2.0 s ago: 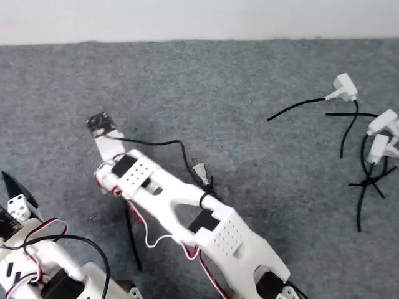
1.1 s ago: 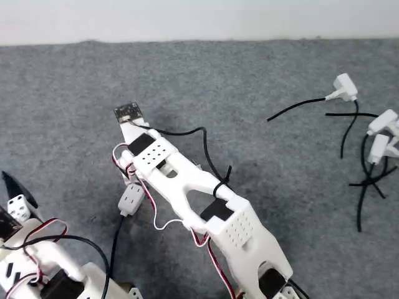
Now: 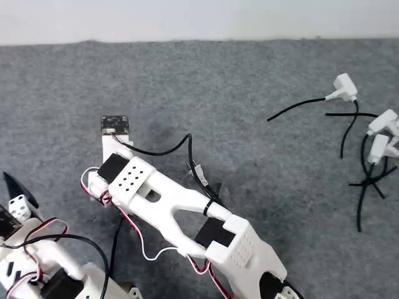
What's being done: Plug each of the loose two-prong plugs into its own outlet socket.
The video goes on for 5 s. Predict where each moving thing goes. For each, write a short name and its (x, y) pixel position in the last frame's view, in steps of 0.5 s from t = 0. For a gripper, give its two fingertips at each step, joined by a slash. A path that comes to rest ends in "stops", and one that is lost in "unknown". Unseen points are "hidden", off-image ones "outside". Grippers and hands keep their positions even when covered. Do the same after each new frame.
white outlet socket with black cord: (132, 199) (130, 201) (139, 197) (183, 181) (207, 169) (228, 163) (209, 171) (190, 180) (186, 182) stops
white two-prong plug with black cord: (199, 173) (199, 173) (198, 173) hidden hidden (203, 172) hidden hidden hidden hidden (216, 166)
right gripper: (114, 202)/(143, 195) (121, 202)/(138, 201) (130, 200)/(147, 200) (172, 187)/(190, 184) (196, 176)/(215, 170) (218, 171)/(236, 162) (200, 183)/(218, 170) (182, 194)/(199, 179) (188, 191)/(204, 176) (199, 184)/(215, 171) (210, 178)/(223, 167)

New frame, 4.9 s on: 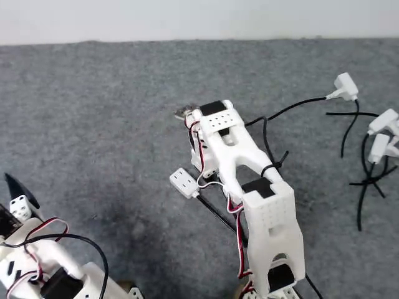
white two-prong plug with black cord: (216, 166) (217, 166) (209, 147) hidden hidden hidden hidden hidden hidden hidden hidden
left gripper: (0, 194)/(6, 173) (0, 192)/(10, 171) (22, 178)/(46, 160) (48, 164)/(82, 151) (69, 154)/(103, 149) (90, 144)/(125, 146) (99, 141)/(135, 146) (101, 143)/(137, 146) (102, 143)/(138, 146) (97, 145)/(132, 146) (96, 145)/(130, 146)
right gripper: (209, 178)/(223, 167) (213, 177)/(225, 168) (206, 160)/(217, 151) (196, 155)/(206, 145) (188, 165)/(198, 155) (180, 175)/(190, 164) (180, 179)/(190, 168) (186, 179)/(195, 169) (187, 180)/(196, 170) (191, 179)/(200, 169) (192, 179)/(201, 170)

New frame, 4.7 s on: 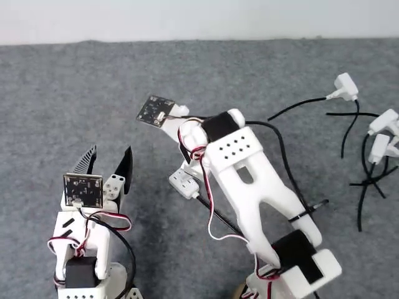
white outlet socket with black cord: (185, 184) (185, 184) (185, 184) (185, 184) (185, 184) (185, 185) (183, 185) (182, 183) (180, 186) (176, 189) (176, 189)
right gripper: (193, 178)/(202, 169) (192, 180)/(201, 170) (191, 181)/(200, 172) (190, 182)/(200, 173) (191, 184)/(200, 174) (190, 186)/(199, 176) (187, 187)/(196, 177) (186, 186)/(196, 176) (185, 188)/(194, 178) (182, 190)/(191, 180) (181, 190)/(191, 180)

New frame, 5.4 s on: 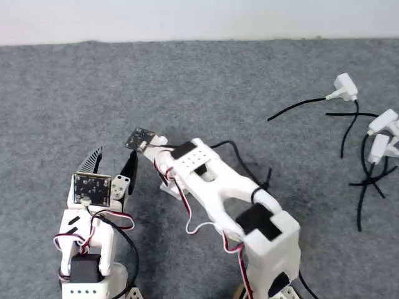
white outlet socket with black cord: (175, 189) (177, 181) (237, 145) hidden hidden hidden (357, 132) stops
left gripper: (102, 146)/(136, 148) (102, 146)/(136, 148) (102, 146)/(136, 148) (103, 146)/(137, 149) (103, 146)/(137, 149) (104, 146)/(138, 149) (97, 154)/(133, 157) (101, 167)/(134, 171) (115, 186)/(140, 189) (128, 204)/(146, 207) (130, 205)/(146, 208)
right gripper: (180, 191)/(190, 181) (181, 187)/(191, 176) (241, 150)/(253, 143) (339, 135)/(351, 133) (361, 138)/(374, 137) (351, 132)/(376, 129) (286, 128)/(318, 121) (262, 144)/(299, 136) (266, 173)/(306, 165) (269, 203)/(314, 194) (290, 210)/(321, 207)

